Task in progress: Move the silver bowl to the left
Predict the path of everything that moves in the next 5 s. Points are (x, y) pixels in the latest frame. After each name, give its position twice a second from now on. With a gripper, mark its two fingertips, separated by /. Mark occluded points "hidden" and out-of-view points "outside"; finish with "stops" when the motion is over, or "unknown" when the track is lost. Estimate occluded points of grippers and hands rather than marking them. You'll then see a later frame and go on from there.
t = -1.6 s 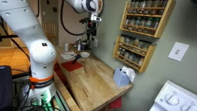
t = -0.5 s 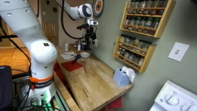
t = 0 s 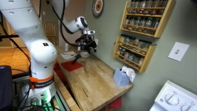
gripper: (96, 52)/(91, 54) (101, 56)/(95, 59) (107, 58)/(101, 63) (108, 62)/(102, 67) (108, 62)/(102, 66) (108, 62)/(102, 66) (108, 61)/(103, 66) (109, 65)/(104, 70) (112, 67)/(107, 72) (116, 69)/(111, 74) (116, 71)/(114, 73)

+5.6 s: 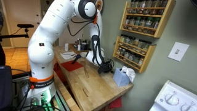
small silver bowl: (115, 72) (111, 67) (100, 56) (90, 49) (91, 50) (91, 51) (93, 53) (95, 55) (95, 57) stops
gripper: (113, 71)/(112, 72) (109, 67)/(109, 67) (96, 55)/(96, 55) (87, 49)/(87, 49) (88, 50)/(88, 51) (89, 51)/(89, 52) (90, 53)/(89, 54) (93, 56)/(93, 56) (94, 56)/(93, 56) (93, 57)/(93, 58) (95, 58)/(94, 58)

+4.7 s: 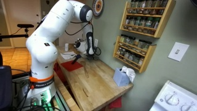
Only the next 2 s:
gripper: (94, 58)/(93, 58) (95, 57)/(94, 59) (95, 54)/(91, 59) (96, 56)/(91, 61) (93, 58)/(86, 61)

